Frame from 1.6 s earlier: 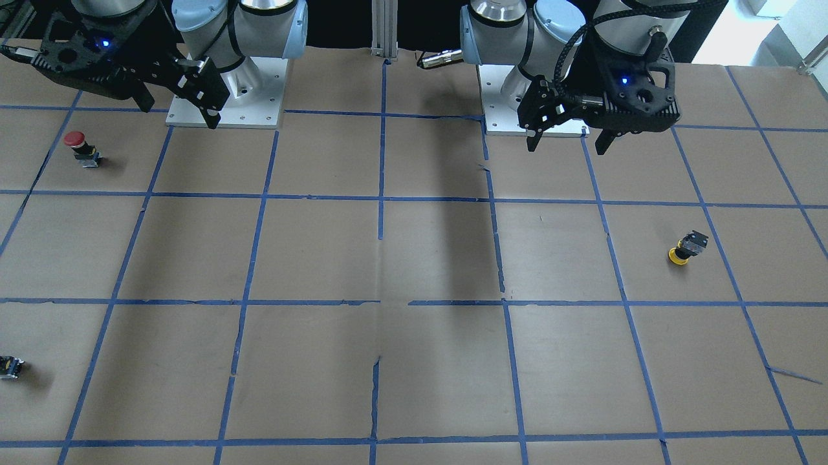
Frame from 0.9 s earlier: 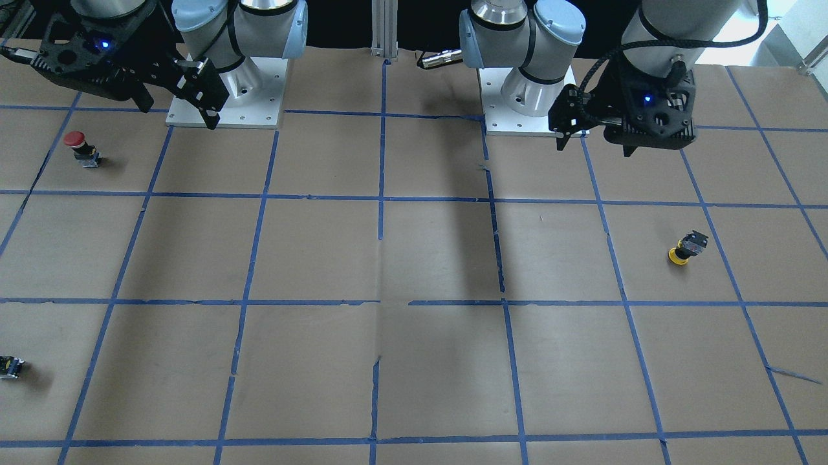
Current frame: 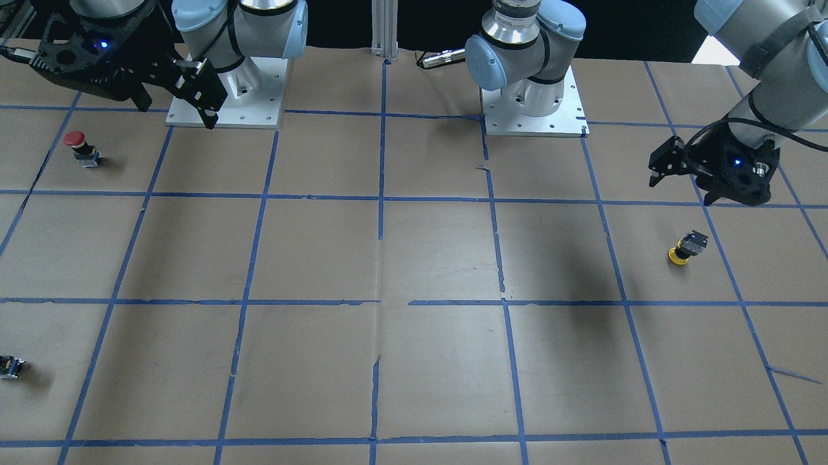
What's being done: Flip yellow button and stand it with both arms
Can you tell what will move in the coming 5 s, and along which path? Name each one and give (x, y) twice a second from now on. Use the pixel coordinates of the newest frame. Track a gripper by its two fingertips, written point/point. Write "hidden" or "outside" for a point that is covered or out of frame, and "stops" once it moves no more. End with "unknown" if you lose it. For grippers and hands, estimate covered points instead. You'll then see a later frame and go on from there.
yellow push button: (688, 248) (688, 248) (688, 248) (688, 248) (688, 248) (688, 248) (688, 248) (684, 248) (660, 246) (636, 244) (546, 203)
robot's left gripper: (702, 200)/(652, 184) (734, 233)/(686, 217) (720, 239)/(677, 220) (718, 250)/(676, 229) (721, 255)/(679, 236) (716, 255)/(679, 238) (713, 254)/(679, 239) (703, 250)/(685, 241) (706, 249)/(687, 240) (660, 248)/(639, 236) (529, 214)/(511, 199)
robot's right gripper: (211, 124)/(150, 108) (211, 123)/(150, 108) (211, 123)/(150, 107) (211, 123)/(151, 108) (212, 124)/(152, 108) (212, 124)/(152, 108) (212, 124)/(152, 108) (214, 126)/(155, 110) (214, 129)/(155, 113) (208, 134)/(152, 116) (217, 159)/(180, 140)

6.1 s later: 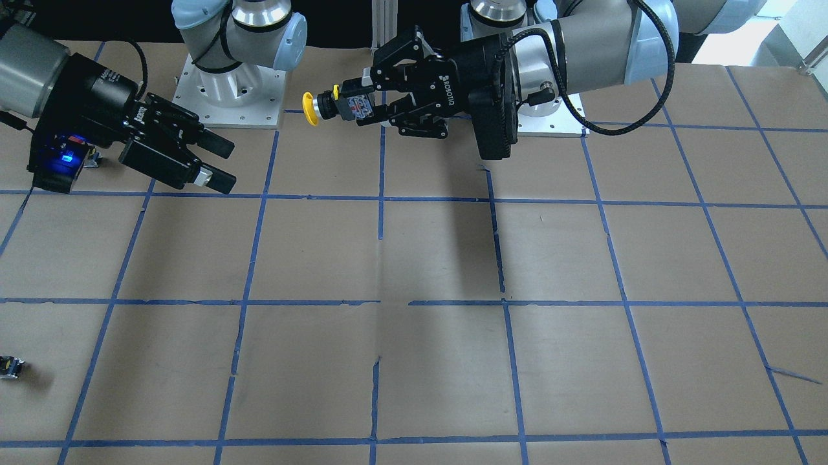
yellow push button: (339, 106) (332, 92) (325, 79) (319, 67) (319, 64) (319, 61) (318, 59) (318, 58) (276, 88) (229, 120) (169, 159)
robot's left gripper: (345, 100)/(335, 74) (339, 87)/(330, 59) (338, 85)/(330, 57) (338, 84)/(329, 56) (337, 81)/(329, 52) (336, 78)/(328, 49) (336, 78)/(328, 49) (336, 78)/(328, 48) (349, 94)/(333, 36) (372, 125)/(344, 70) (422, 169)/(381, 132)
robot's right gripper: (241, 167)/(243, 134) (249, 126)/(256, 97) (273, 98)/(277, 75) (282, 95)/(285, 71) (291, 91)/(292, 70) (292, 81)/(293, 61) (294, 74)/(295, 55) (300, 71)/(301, 60) (300, 72)/(300, 61) (247, 110)/(249, 99) (156, 175)/(151, 166)

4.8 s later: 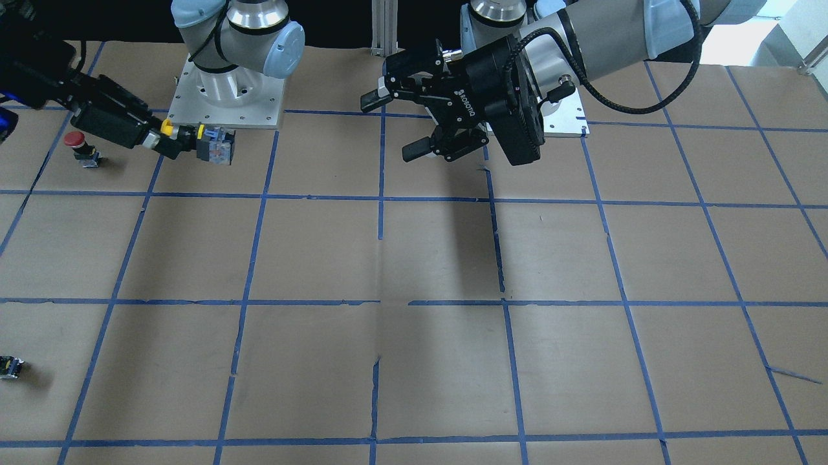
yellow push button: (199, 141) (116, 191) (62, 225) (27, 247) (32, 250) (41, 250) (48, 247) stops
robot's left gripper: (401, 154)/(364, 110) (474, 193)/(424, 171) (544, 199)/(488, 189) (580, 200)/(521, 193) (587, 201)/(528, 195) stops
robot's right gripper: (180, 152)/(179, 142) (111, 208)/(100, 199) (25, 240)/(13, 226) (6, 255)/outside (18, 257)/(11, 240) (24, 257)/(18, 239) (26, 255)/(20, 236) (26, 257)/(17, 231) (4, 265)/outside outside (60, 233)/(10, 203)

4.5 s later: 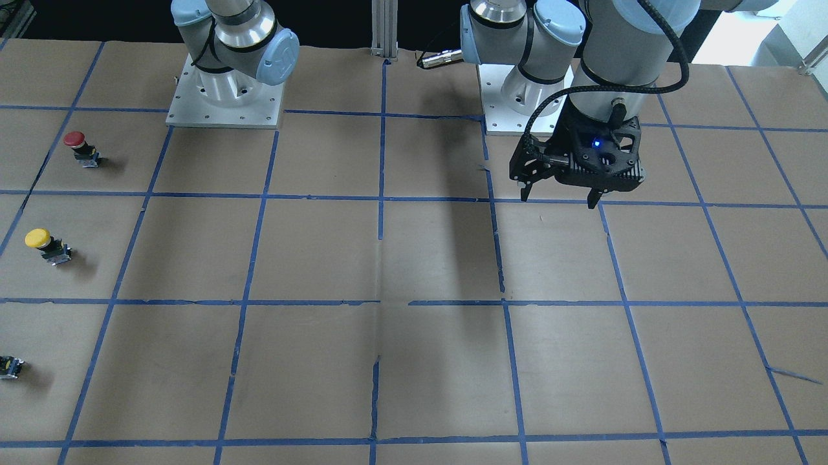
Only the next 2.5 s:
robot's right gripper: outside (67, 231)/(16, 202) (171, 185)/(110, 168) (214, 152)/(153, 141) (218, 157)/(157, 146) (223, 170)/(162, 160)

